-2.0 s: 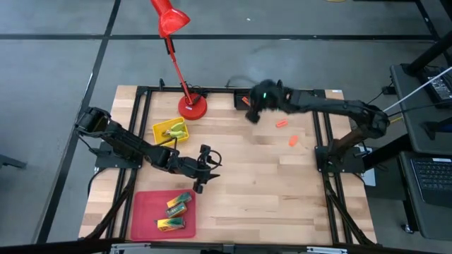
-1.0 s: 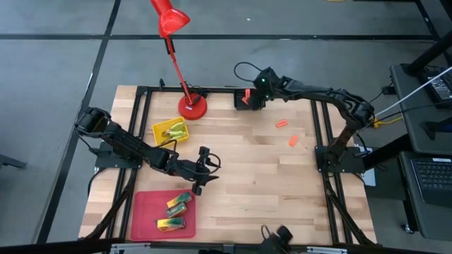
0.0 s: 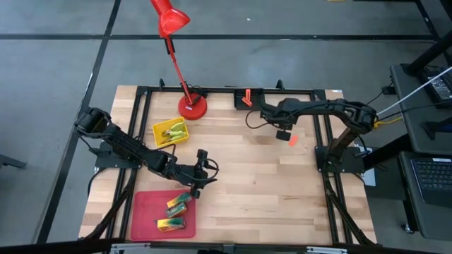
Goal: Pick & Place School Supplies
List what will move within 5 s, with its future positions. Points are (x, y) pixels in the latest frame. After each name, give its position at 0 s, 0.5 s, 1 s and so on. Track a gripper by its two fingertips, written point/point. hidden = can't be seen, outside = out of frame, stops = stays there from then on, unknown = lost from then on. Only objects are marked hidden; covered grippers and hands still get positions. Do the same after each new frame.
robot's right gripper: (288, 123)/(288, 120) (282, 122)/(283, 119) (282, 123)/(282, 120) (283, 129)/(284, 124) (281, 125)/(283, 119) (281, 120)/(281, 119) (254, 116)/(254, 114) (247, 95)/(247, 94) (255, 103)/(260, 96) (280, 133)/(281, 131) (291, 143)/(295, 141)

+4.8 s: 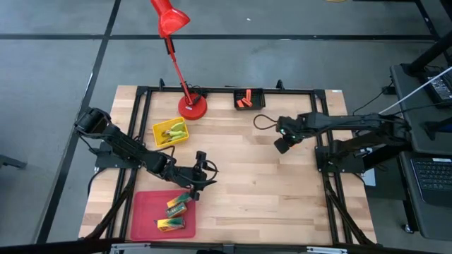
small orange eraser: hidden hidden hidden (293, 139) hidden hidden hidden hidden hidden hidden (286, 152)
robot's right gripper: (287, 141)/(289, 140) (294, 141)/(298, 139) (294, 139)/(298, 138) (284, 136)/(288, 134) (292, 140)/(296, 137) (294, 139)/(294, 138) (290, 136)/(290, 136) (299, 146)/(306, 142) (298, 148)/(307, 144) (298, 147)/(300, 146) (274, 140)/(274, 140)

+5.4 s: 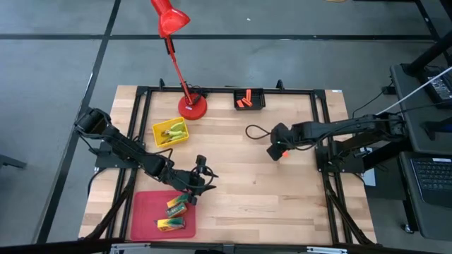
small orange eraser: (285, 152) hidden hidden (263, 116) (254, 92) hidden (250, 100) stops
robot's left gripper: (218, 177)/(216, 186) (218, 177)/(216, 186) (218, 177)/(216, 186) (219, 177)/(217, 186) (219, 175)/(217, 184) (216, 173)/(215, 183) (190, 161)/(191, 171) (189, 137)/(189, 145) (180, 141)/(180, 147) stops
robot's right gripper: (277, 144)/(279, 143) (282, 153)/(288, 149) (277, 151)/(278, 149) (260, 116)/(262, 115) (252, 92)/(254, 91) (247, 103)/(254, 98) (256, 128)/(259, 120) (269, 136)/(270, 127) (272, 144)/(272, 135) (276, 148)/(276, 137) (287, 154)/(286, 144)

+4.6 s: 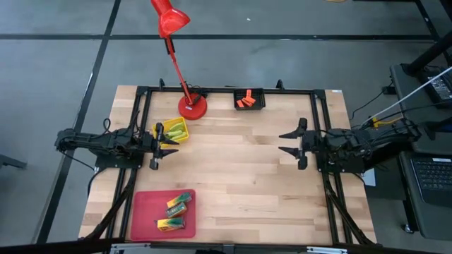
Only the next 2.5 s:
robot's right gripper: (278, 148)/(279, 137) (288, 158)/(286, 147) (289, 165)/(286, 155) (287, 162)/(284, 152) stops

